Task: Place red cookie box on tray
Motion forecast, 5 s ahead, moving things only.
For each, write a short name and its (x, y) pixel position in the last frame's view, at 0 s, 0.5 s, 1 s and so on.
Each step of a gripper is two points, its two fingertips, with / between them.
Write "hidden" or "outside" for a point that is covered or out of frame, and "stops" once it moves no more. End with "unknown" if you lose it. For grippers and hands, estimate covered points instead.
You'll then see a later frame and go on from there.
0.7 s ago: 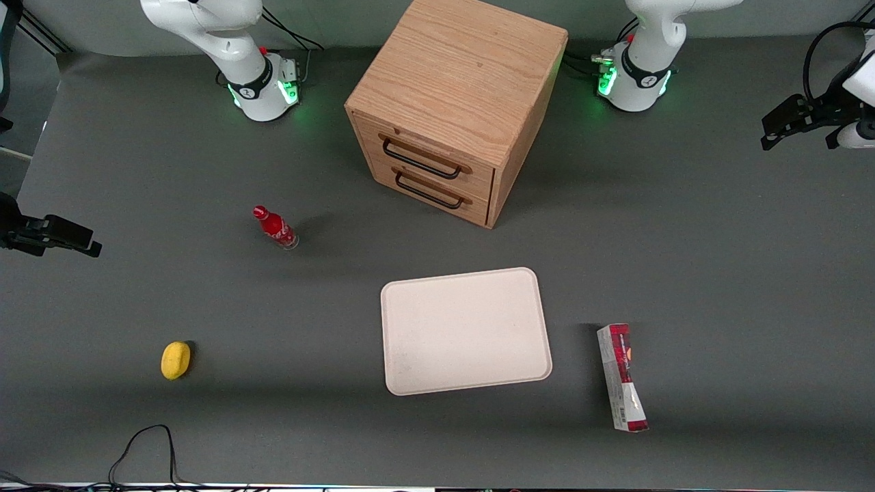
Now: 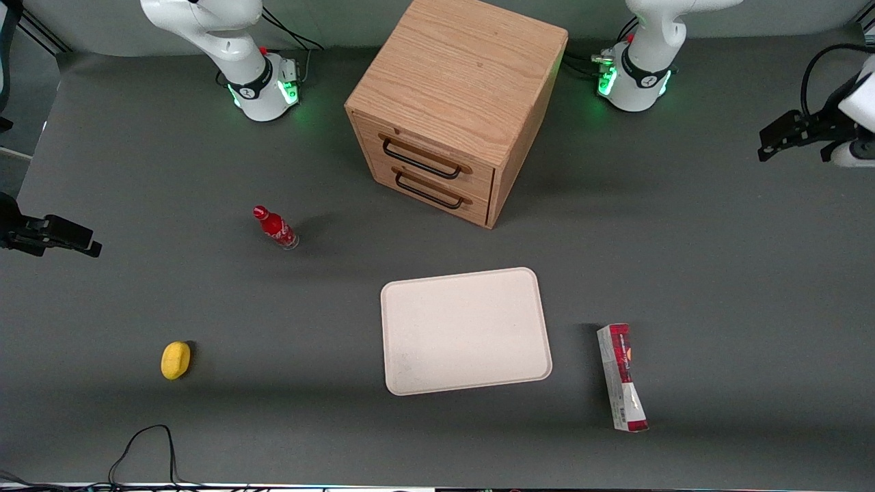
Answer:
red and white cookie box: (622, 377) (622, 377) (622, 377) (622, 377) (622, 377) (636, 358) (650, 338) (664, 317) (596, 319) (539, 321) (534, 321)
gripper: (760, 162)/(818, 162) (732, 250)/(789, 253) (653, 320)/(701, 317) (618, 364)/(662, 361) (610, 379)/(647, 376) (619, 377)/(626, 376) (649, 364)/(652, 364) (654, 319)/(658, 318) (550, 306)/(553, 305) (537, 324)/(539, 323) (533, 323)/(535, 323)

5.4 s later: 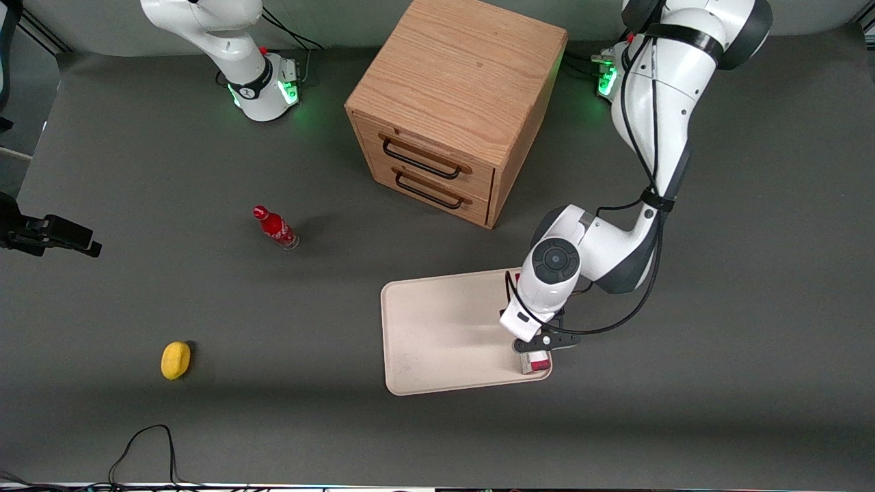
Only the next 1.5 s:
gripper: (525, 324)/(531, 323) (556, 343)/(593, 333) (685, 291)/(738, 280) (766, 190)/(826, 187)

